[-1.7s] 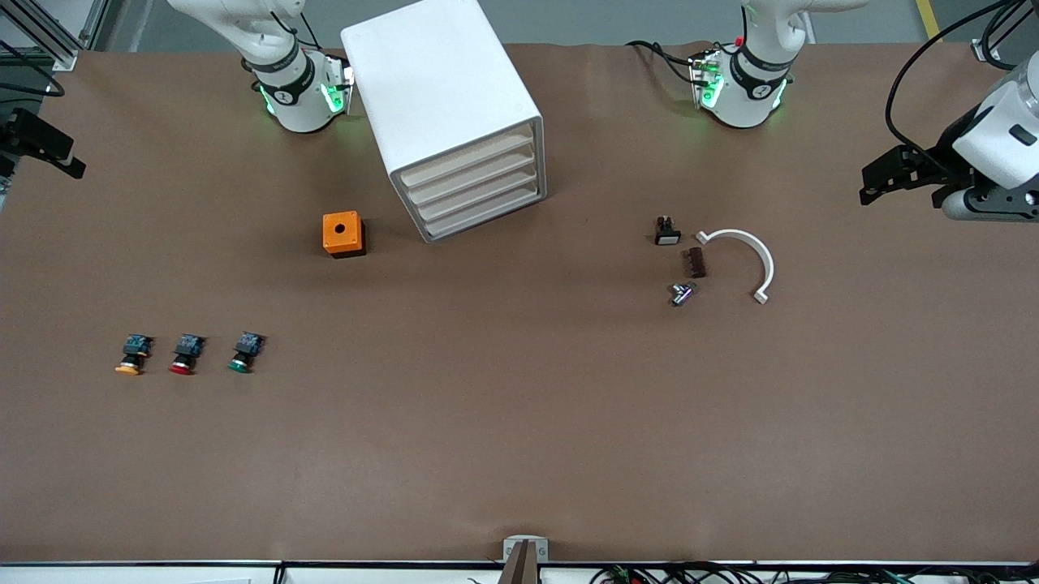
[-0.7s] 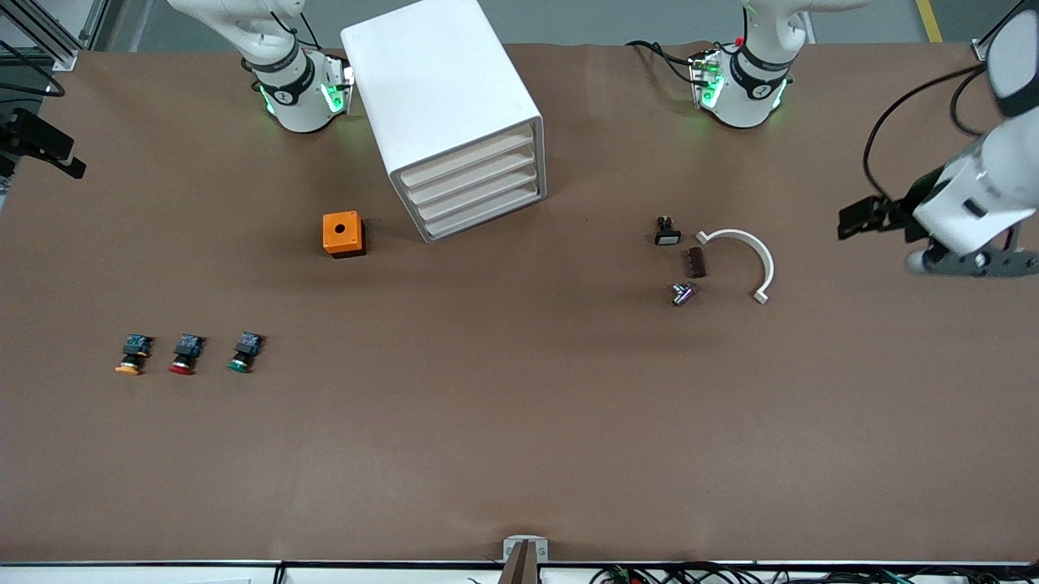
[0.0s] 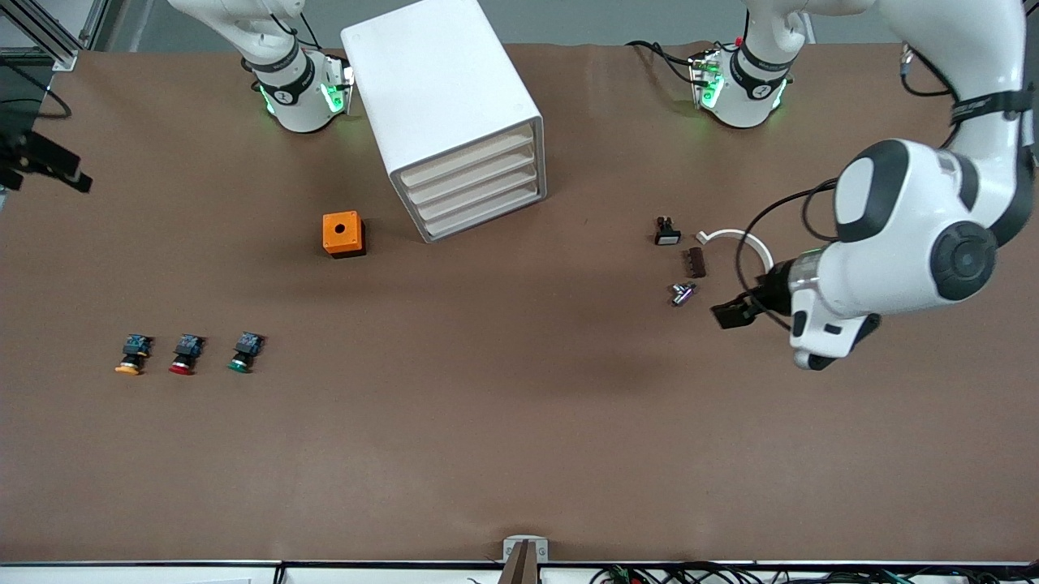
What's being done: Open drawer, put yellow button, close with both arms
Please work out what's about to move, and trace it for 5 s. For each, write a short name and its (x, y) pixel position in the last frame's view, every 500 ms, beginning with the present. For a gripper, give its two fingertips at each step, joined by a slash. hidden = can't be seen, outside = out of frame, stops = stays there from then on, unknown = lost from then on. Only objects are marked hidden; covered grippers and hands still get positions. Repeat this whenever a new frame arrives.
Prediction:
yellow push button: (133, 354) (133, 354) (133, 354) (133, 354) (133, 354) (133, 354) (133, 354) (133, 353) (134, 350) (148, 344) (199, 313)
white drawer: (450, 112) (450, 112) (450, 112) (450, 112) (450, 112) (450, 112) (450, 112) (450, 112) (450, 112) (459, 136) (473, 169)
robot's left gripper: (717, 312)/(758, 284) (646, 309)/(663, 263) (604, 263)/(603, 223) (565, 207)/(561, 178) (542, 183)/(539, 155) (524, 166)/(523, 145) (504, 154)/(502, 134) (494, 140)/(494, 132) (492, 138)/(492, 135) (501, 154)/(501, 151) (521, 202)/(521, 198)
robot's right gripper: (22, 185)/(87, 187) (25, 273)/(80, 277) (46, 313)/(94, 319) (105, 339)/(147, 346) (114, 342)/(155, 350) (110, 341)/(151, 348) (110, 343)/(151, 349) (123, 346)/(144, 349) (129, 342)/(146, 345) (140, 333)/(158, 339) (186, 297)/(202, 308)

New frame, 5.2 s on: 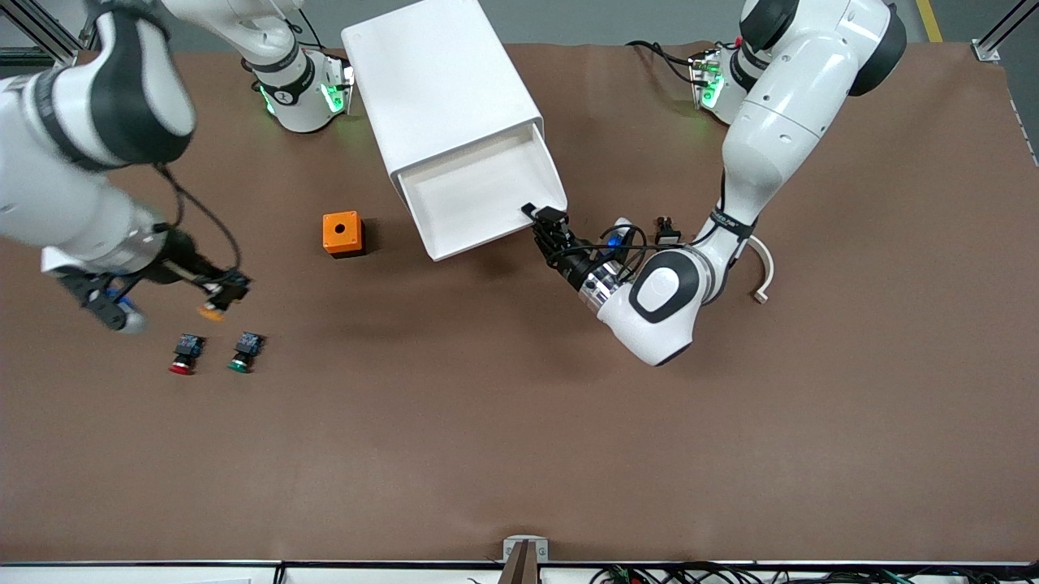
yellow push button: (221, 298) (340, 246) (437, 209) (469, 212) (477, 217) (479, 217) (479, 217) (478, 217) (474, 208) (462, 182) (453, 161)
white drawer: (477, 180) (478, 183) (479, 185) (479, 185) (479, 185) (479, 185) (479, 185) (479, 184) (475, 175) (463, 148) (455, 124)
robot's left gripper: (523, 210)/(523, 205) (526, 221)/(526, 211) (532, 250)/(541, 215) (547, 264)/(570, 222) (565, 289)/(597, 251) (543, 302)/(581, 271) (522, 298)/(565, 275) (499, 274)/(543, 255) (485, 250)/(529, 233) (471, 227)/(513, 207) (461, 207)/(499, 184)
robot's right gripper: (223, 281)/(239, 294) (373, 222)/(389, 237) (442, 187)/(459, 200) (472, 196)/(487, 210) (476, 192)/(494, 210) (471, 178)/(505, 211) (351, 204)/(398, 234) (184, 236)/(241, 253) (74, 231)/(134, 240) (55, 221)/(116, 230) (46, 209)/(107, 218)

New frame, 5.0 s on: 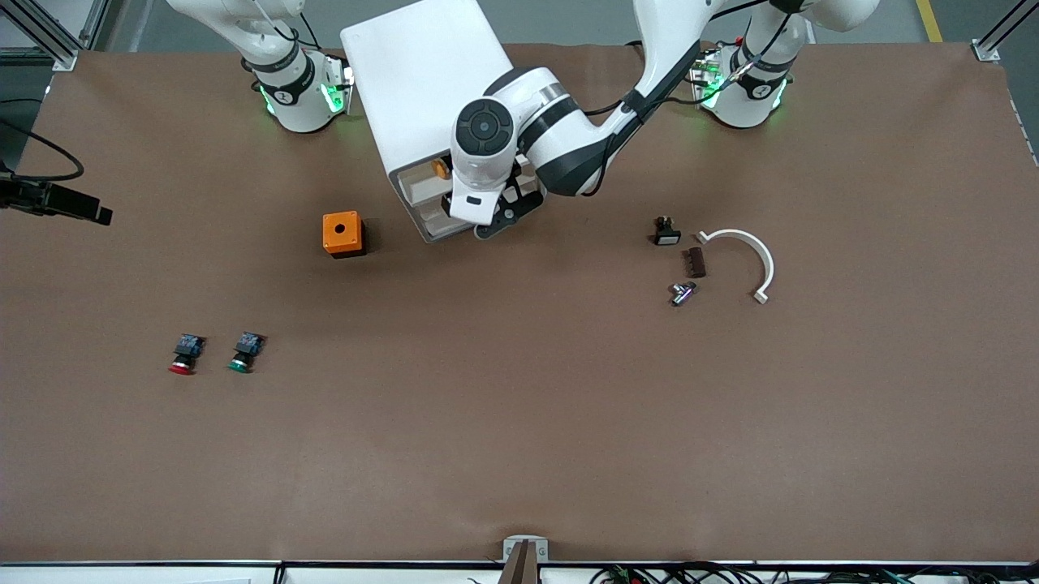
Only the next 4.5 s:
robot's left gripper: (460, 207)/(499, 183) (455, 198)/(491, 173) (453, 202)/(489, 176) (504, 252)/(542, 221) (597, 255)/(645, 229) (725, 213)/(784, 197) (814, 173)/(876, 167) (826, 207)/(884, 203) (856, 208)/(920, 205) (863, 213)/(928, 209)
robot's right gripper: (46, 208)/(107, 217) (52, 199)/(117, 205) (48, 183)/(114, 189) (62, 169)/(127, 173) (45, 160)/(110, 166) (47, 162)/(113, 167) (46, 162)/(113, 166) (43, 164)/(111, 167) (48, 168)/(115, 169) (36, 169)/(103, 168)

